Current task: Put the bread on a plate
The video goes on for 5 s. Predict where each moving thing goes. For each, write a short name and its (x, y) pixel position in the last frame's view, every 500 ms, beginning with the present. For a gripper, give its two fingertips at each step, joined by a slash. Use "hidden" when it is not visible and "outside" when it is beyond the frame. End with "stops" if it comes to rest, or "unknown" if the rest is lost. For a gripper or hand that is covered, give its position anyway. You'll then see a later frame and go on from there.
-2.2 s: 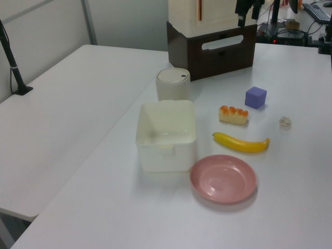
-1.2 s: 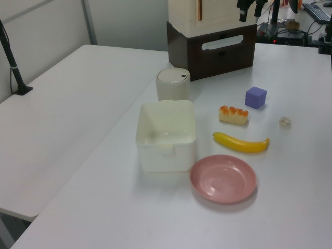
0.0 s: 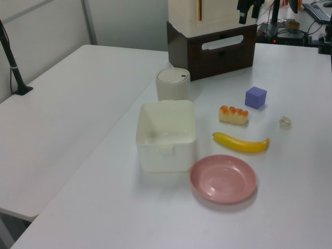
gripper: (254, 18)/(242, 24) (254, 21)/(243, 27) (255, 20)/(243, 27) (258, 23)/(252, 32) (255, 47)/(252, 59) (251, 72)/(250, 86) (248, 85)/(247, 99) (247, 96)/(248, 111) (241, 99)/(242, 114) (239, 101)/(241, 117) (240, 108)/(242, 120)

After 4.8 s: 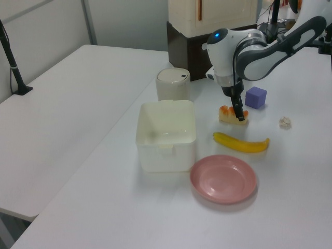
bread roll with orange top: (233, 115) (232, 114) (230, 101) (234, 116) (235, 149) (231, 166) (223, 173) (223, 178) stops
gripper: (240, 104)/(242, 120) (240, 112)/(241, 117) (237, 101)/(237, 103) (242, 116)/(243, 118) (251, 152)/(252, 155) (235, 160)/(236, 162) (231, 171)/(232, 176) (226, 160)/(231, 180) (219, 102)/(217, 121) (237, 43)/(226, 53) (266, 10)/(252, 15)

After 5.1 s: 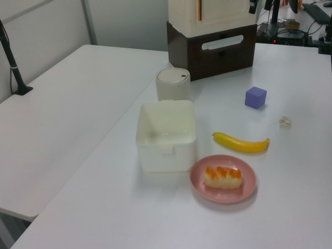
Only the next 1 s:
gripper: (267, 10)/(252, 14) (262, 18)/(247, 22) (262, 18)/(247, 22)

